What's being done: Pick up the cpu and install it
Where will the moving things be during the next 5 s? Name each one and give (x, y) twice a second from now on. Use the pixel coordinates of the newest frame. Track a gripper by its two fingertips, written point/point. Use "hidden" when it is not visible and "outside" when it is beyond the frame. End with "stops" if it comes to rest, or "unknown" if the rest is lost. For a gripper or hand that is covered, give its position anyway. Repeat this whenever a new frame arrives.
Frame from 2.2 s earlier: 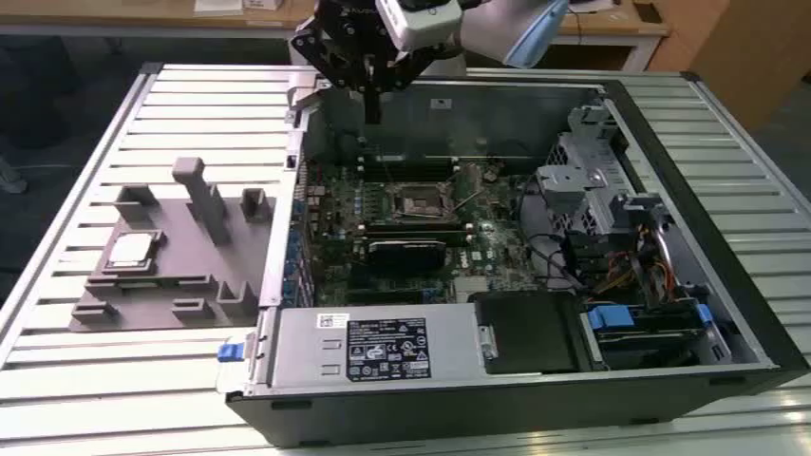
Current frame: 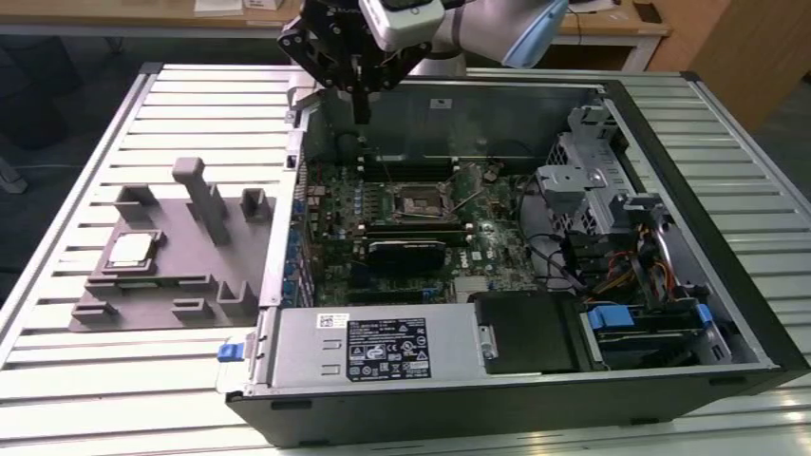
gripper: (362, 119)/(362, 119) (355, 119)/(355, 119) (347, 119)/(346, 119) (338, 119)/(338, 119) (329, 119)/(328, 119) (320, 119)/(319, 119) (310, 119)/(309, 119) (300, 119)/(299, 119) (289, 119)/(288, 119) (276, 119)/(276, 119) (263, 119)/(263, 119)

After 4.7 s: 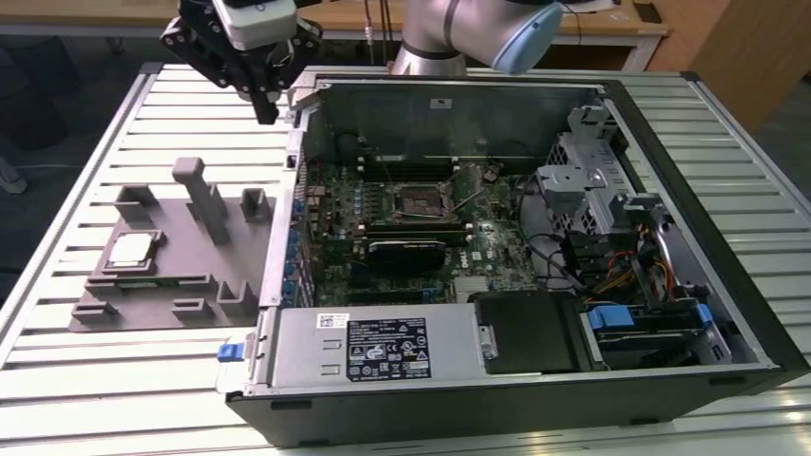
gripper: (271, 119)/(270, 119) (256, 119)/(255, 119) (242, 119)/(242, 119) (229, 119)/(229, 119) (218, 119)/(218, 119) (207, 119)/(207, 119) (196, 120)/(195, 120) (188, 124)/(188, 124) (178, 129)/(177, 129) (169, 133)/(168, 133) (160, 136)/(160, 136)

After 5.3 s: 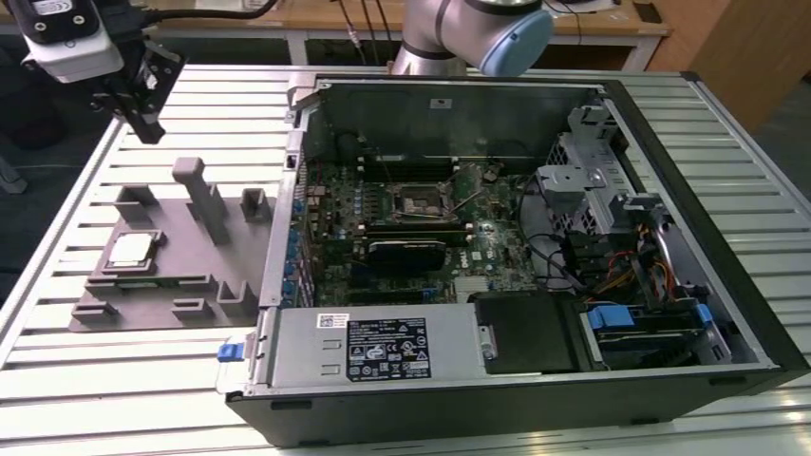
gripper: (156, 138)/(156, 138) (149, 140)/(148, 140) (141, 142)/(140, 142) (133, 145)/(133, 145) (129, 148)/(128, 148) (126, 153)/(126, 153) (126, 159)/(126, 159) (129, 165)/(128, 165) stops

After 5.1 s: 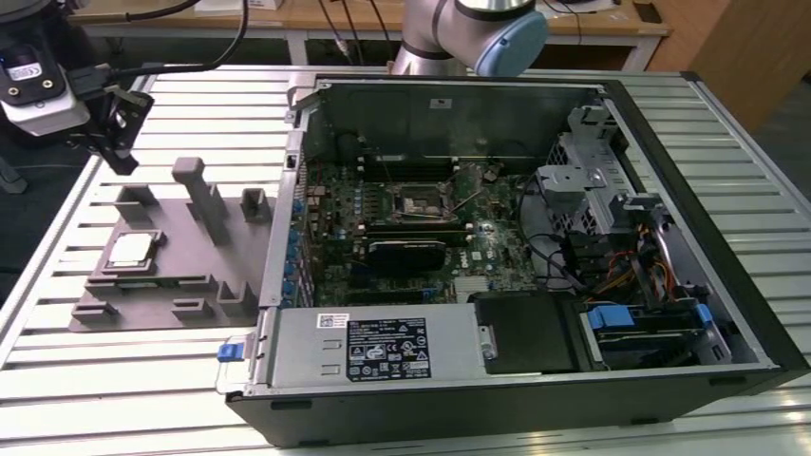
gripper: (130, 169)/(129, 169) (129, 172)/(128, 172) (127, 175)/(126, 175) (123, 177)/(122, 177) (120, 180)/(119, 180) (118, 182)/(117, 182) (117, 185)/(116, 184) (116, 187)/(116, 187) (117, 191)/(116, 191) (117, 195)/(116, 195) (118, 199)/(117, 199)

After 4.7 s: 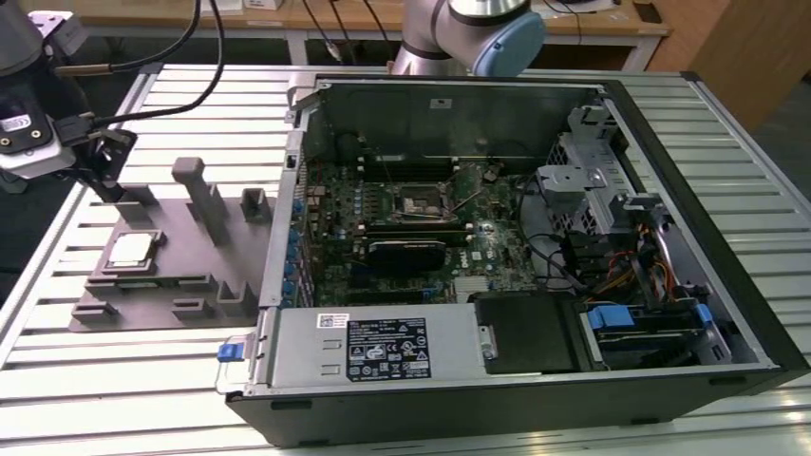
gripper: (117, 197)/(117, 197) (118, 200)/(118, 200) (119, 205)/(118, 205) (119, 208)/(119, 208) (120, 212)/(119, 212) (119, 217)/(119, 217) (121, 221)/(121, 221) (124, 226)/(124, 226) (128, 230)/(127, 230) (129, 235)/(128, 235) (131, 240)/(130, 240)

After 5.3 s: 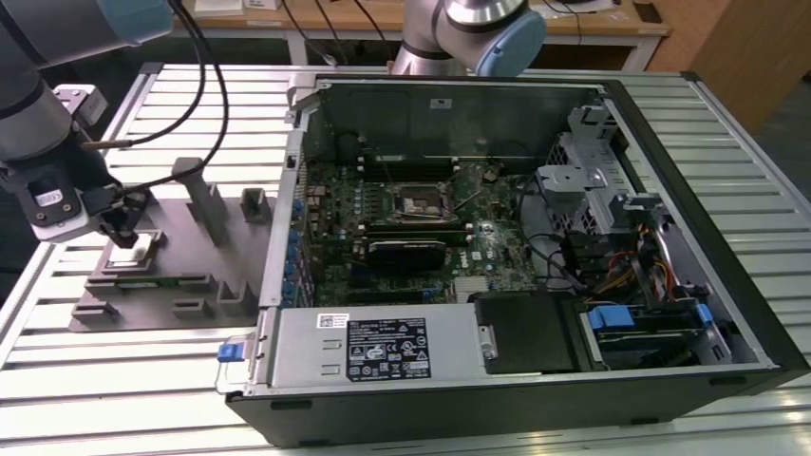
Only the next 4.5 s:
gripper: (132, 243)/(132, 242) (133, 244)/(133, 244) (133, 245)/(132, 245) (135, 245)/(130, 245) (144, 245)/(121, 244) (150, 244)/(112, 243) stops

